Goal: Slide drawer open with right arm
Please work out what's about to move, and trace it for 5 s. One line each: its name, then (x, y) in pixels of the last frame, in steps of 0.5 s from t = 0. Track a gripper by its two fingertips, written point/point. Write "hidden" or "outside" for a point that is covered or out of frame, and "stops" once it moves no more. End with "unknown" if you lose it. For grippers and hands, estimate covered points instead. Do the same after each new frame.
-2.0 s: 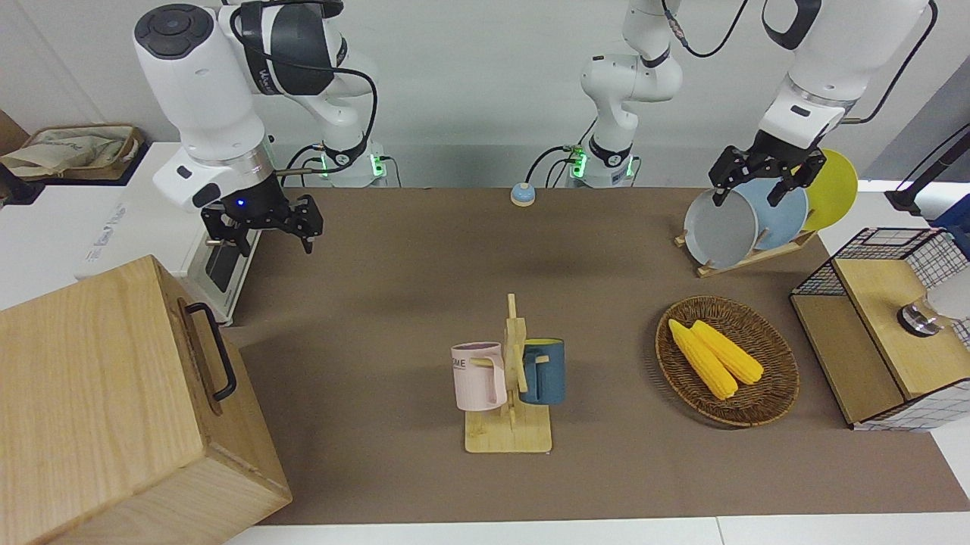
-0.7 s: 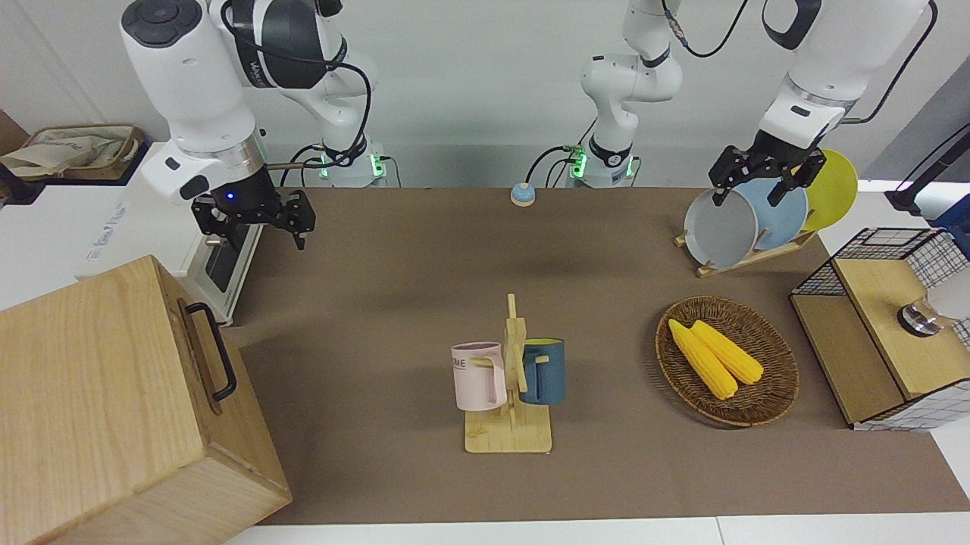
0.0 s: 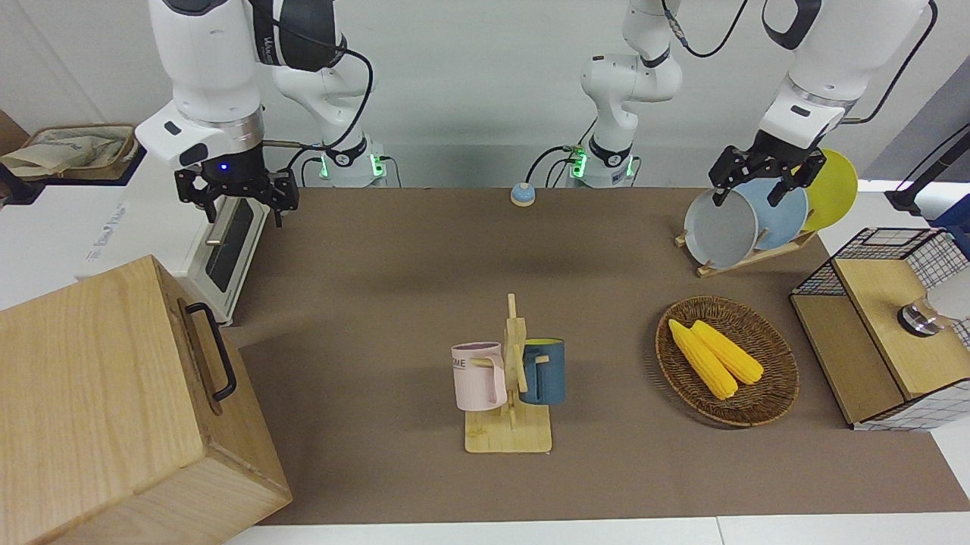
wooden drawer with black handle: (121, 407) (121, 407) (121, 407) (121, 407) (121, 407) (121, 407) (121, 407) (121, 407) (135, 401) (186, 378) (223, 362)
small green packet: hidden hidden hidden hidden hidden hidden hidden hidden hidden (200, 353) (236, 336)
left gripper: (212, 223)/(279, 227) (219, 215)/(287, 228) (226, 226)/(287, 246) (218, 249)/(273, 274) (211, 277)/(257, 301) (204, 297)/(243, 320) (197, 318)/(228, 340) (193, 336)/(215, 355) (217, 336)/(226, 345) (275, 312)/(281, 321) (312, 294)/(318, 303)

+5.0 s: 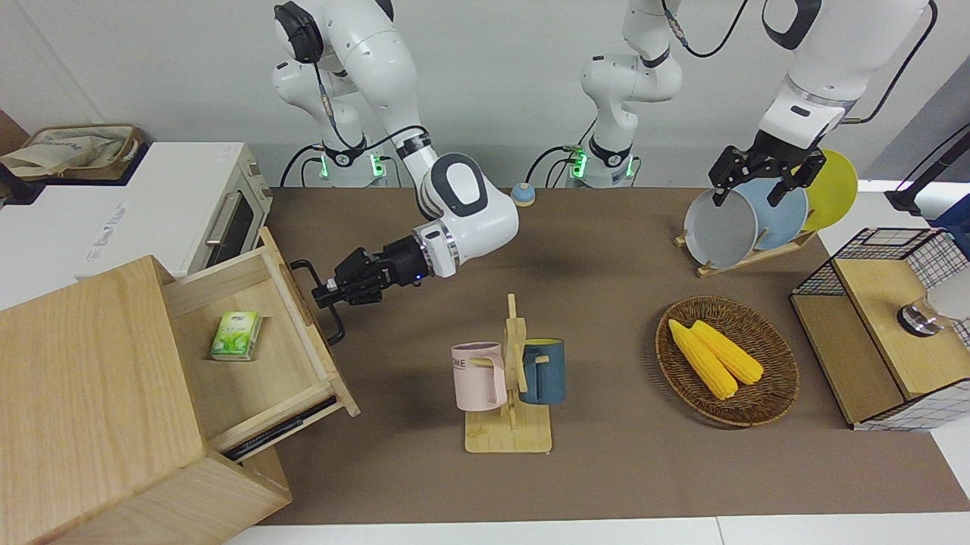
wooden drawer with black handle: (223, 362) (244, 352) (261, 344) (278, 335) (286, 332) stops
small green packet: (236, 336) (258, 326) (277, 317) (296, 308) (305, 304) stops
left gripper: (312, 294)/(318, 303) (334, 284)/(340, 294) (351, 275)/(358, 286) (369, 267)/(375, 278) (378, 261)/(385, 274) (383, 245)/(397, 273) (387, 230)/(412, 265) (389, 216)/(425, 248) (361, 204)/(411, 227) (349, 199)/(404, 220) (297, 200)/(358, 209)

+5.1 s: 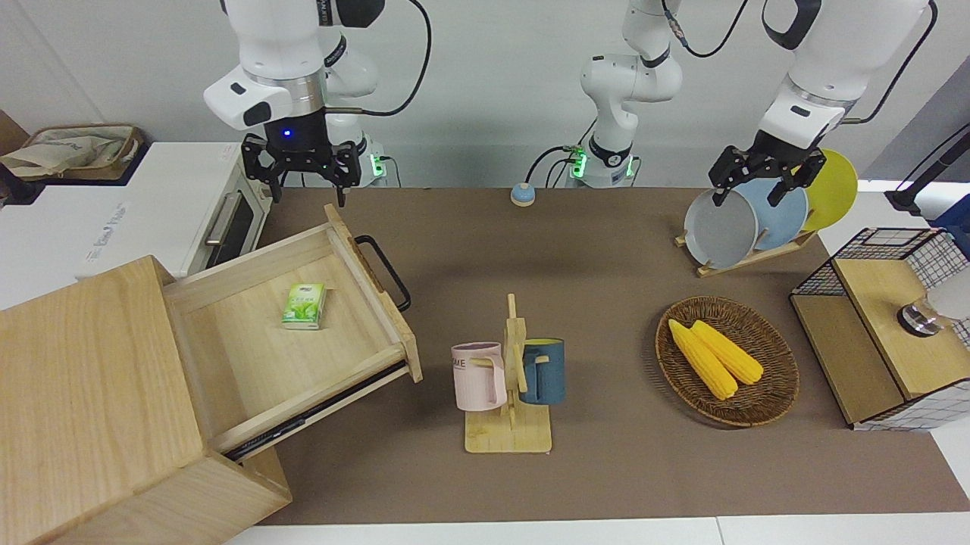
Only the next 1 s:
left gripper: (277, 201)/(341, 206) (243, 211)/(308, 215) (229, 215)/(291, 220)

